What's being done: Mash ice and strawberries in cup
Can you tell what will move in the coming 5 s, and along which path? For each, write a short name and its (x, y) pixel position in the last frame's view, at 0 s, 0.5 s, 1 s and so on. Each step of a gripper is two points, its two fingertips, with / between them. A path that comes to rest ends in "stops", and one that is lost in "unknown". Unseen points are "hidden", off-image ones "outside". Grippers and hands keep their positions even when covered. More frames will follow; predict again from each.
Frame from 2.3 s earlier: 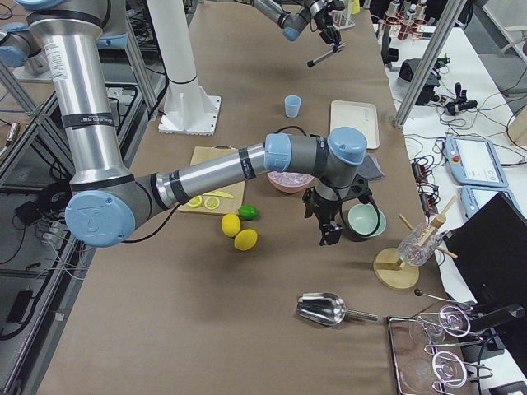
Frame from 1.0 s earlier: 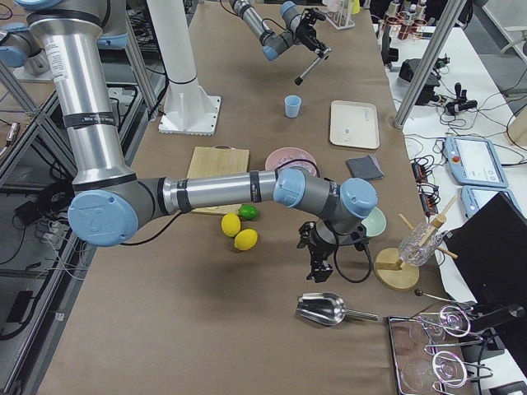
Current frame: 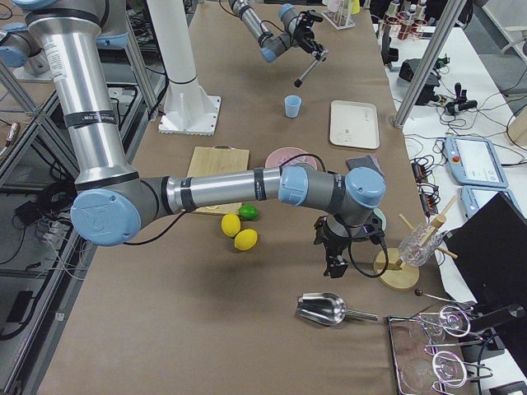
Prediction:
metal muddler with black tip: (312, 68) (313, 68) (313, 68) (311, 70) (309, 71) (306, 74) (303, 77) (300, 80) stops
robot's left gripper: (324, 59)/(320, 58) (324, 59)/(320, 59) (326, 58)/(322, 57) (324, 57)/(319, 57) (319, 60)/(314, 60) (311, 60)/(306, 61) (309, 67)/(304, 67) (308, 70)/(303, 71) (306, 76)/(301, 76) (307, 75)/(302, 76) (311, 69)/(306, 70)
robot's right gripper: (317, 245)/(327, 274) (326, 242)/(334, 270) (330, 242)/(337, 271) (331, 242)/(338, 271) (331, 241)/(338, 270) (332, 239)/(340, 268) (332, 239)/(340, 268) stops

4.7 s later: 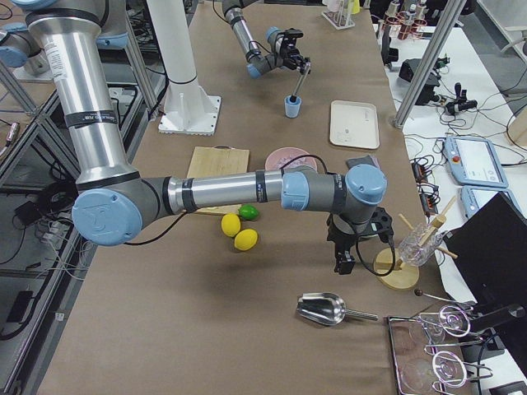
metal muddler with black tip: (301, 82) (300, 85) (299, 88) (306, 81) (313, 74) (317, 66) (318, 56) (309, 47) (297, 37) (298, 30) (300, 26)
robot's left gripper: (309, 72)/(304, 73) (310, 71)/(305, 71) (306, 78)/(301, 78) (308, 76)/(303, 76) (320, 63)/(316, 64) (331, 57)/(328, 58) (335, 51)/(332, 51) (319, 42)/(317, 43) (308, 39)/(307, 40) (306, 33)/(306, 35) (309, 28)/(308, 30)

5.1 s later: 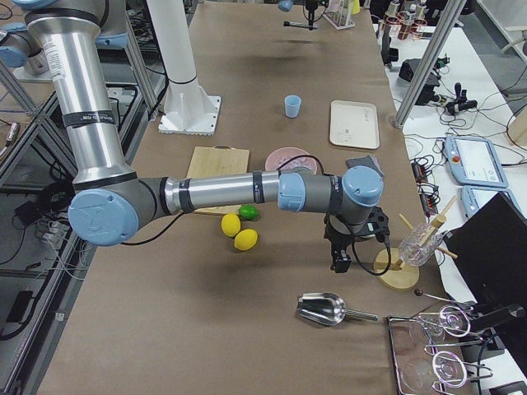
robot's left gripper: (309, 27)/(309, 29) (309, 27)/(308, 30) (306, 26)/(305, 31) (309, 22)/(308, 30) (320, 14)/(321, 22) outside/(330, 5) outside outside outside stops

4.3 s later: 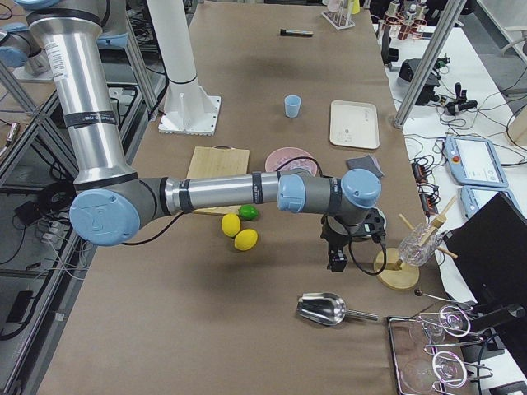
robot's right gripper: (324, 239)/(330, 267) (322, 240)/(329, 269) (324, 241)/(330, 269) (330, 246)/(335, 275) (327, 250)/(333, 280) (314, 251)/(319, 281) (312, 251)/(317, 282) (312, 252)/(316, 282) (313, 251)/(318, 281) stops

